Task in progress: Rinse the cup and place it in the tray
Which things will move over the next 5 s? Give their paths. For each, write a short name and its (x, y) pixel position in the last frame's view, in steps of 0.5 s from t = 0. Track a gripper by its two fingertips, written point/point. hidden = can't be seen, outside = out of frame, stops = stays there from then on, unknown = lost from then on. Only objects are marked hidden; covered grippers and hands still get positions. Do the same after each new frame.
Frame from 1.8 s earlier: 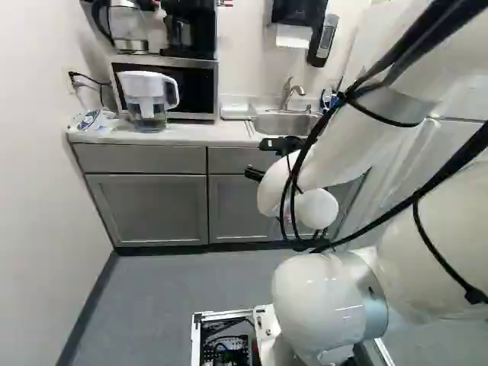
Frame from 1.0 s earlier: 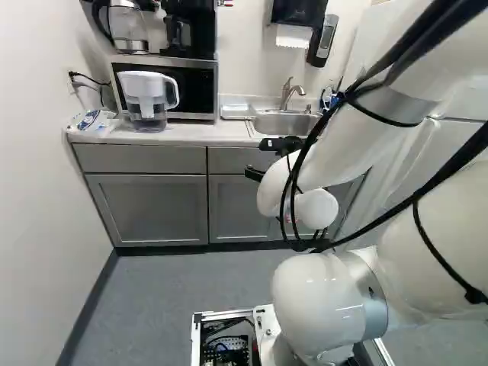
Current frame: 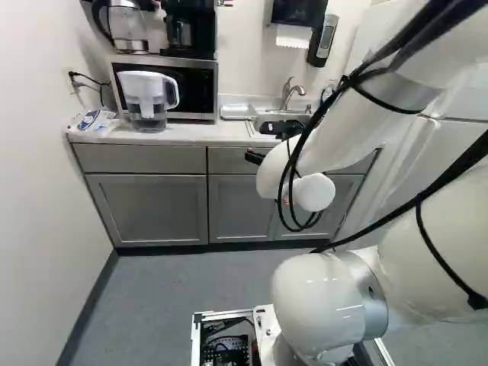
robot gripper: (247, 155)/(288, 156) (247, 143)/(288, 144) (247, 132)/(288, 133) (246, 121)/(287, 122) (246, 115)/(287, 115) (246, 108)/(287, 108) (246, 100)/(287, 101) (246, 93)/(287, 94) (246, 87)/(287, 87) (246, 81)/(287, 82) (246, 76)/(287, 77)

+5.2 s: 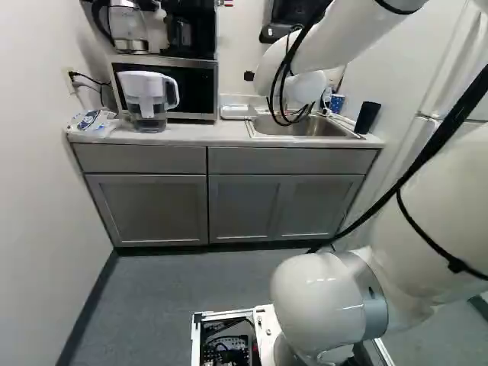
dark blue cup: (367, 117) (372, 119) (371, 121) (357, 120) (342, 119) (336, 120) (337, 121) stops
metal faucet lever: hidden hidden hidden hidden (250, 84) (240, 84) stops

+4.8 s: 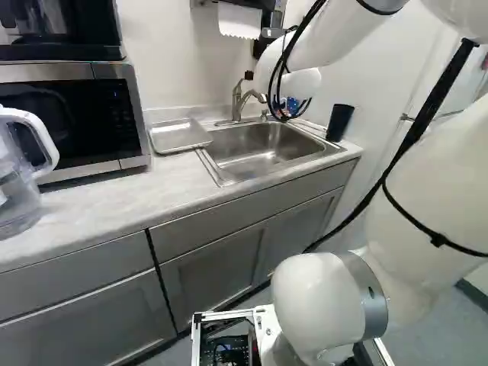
robot gripper: (247, 75)/(285, 76) (247, 78)/(283, 79) (247, 80)/(282, 81) (247, 76)/(280, 77) (246, 77)/(278, 77) (245, 78)/(275, 78) (244, 79)/(273, 79) (242, 79)/(270, 79) stops

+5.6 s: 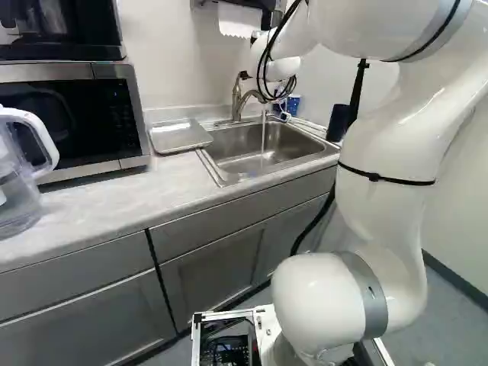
robot gripper: (242, 75)/(270, 75) (243, 80)/(273, 81) (244, 86)/(276, 86) (246, 95)/(279, 94) (248, 107)/(283, 105) (248, 114)/(285, 112) (251, 115)/(288, 114) (255, 113)/(291, 112) (259, 108)/(294, 108) (261, 103)/(296, 104) (265, 101)/(299, 104)

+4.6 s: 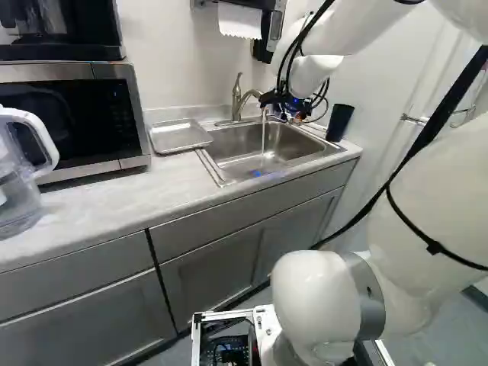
robot gripper: (262, 102)/(296, 104) (266, 101)/(300, 104) (273, 101)/(307, 104) (280, 98)/(313, 103) (287, 94)/(320, 100) (295, 94)/(327, 101) (305, 96)/(338, 106) (316, 102)/(349, 112) (323, 108)/(354, 118) (325, 113)/(356, 124) (327, 118)/(357, 129)

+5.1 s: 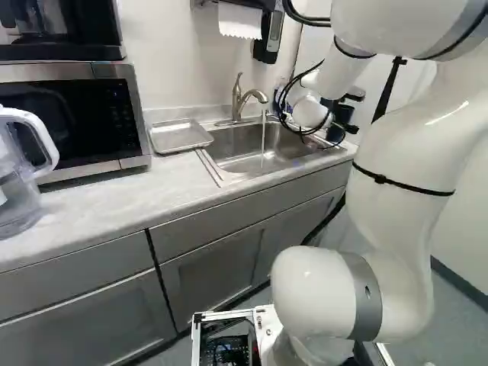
dark blue cup: (339, 123) (339, 123) (339, 123) (337, 122) (335, 120) (334, 115) (326, 107) (320, 99) (313, 91) (306, 93) (303, 95)
robot gripper: (328, 120)/(358, 130) (329, 120)/(355, 129) (329, 120)/(352, 127) (330, 119)/(350, 125) (330, 118)/(348, 122) (328, 111)/(346, 116) (321, 104)/(339, 109) (313, 96)/(331, 100) (306, 88)/(324, 91) (299, 89)/(317, 93) (295, 90)/(313, 93)

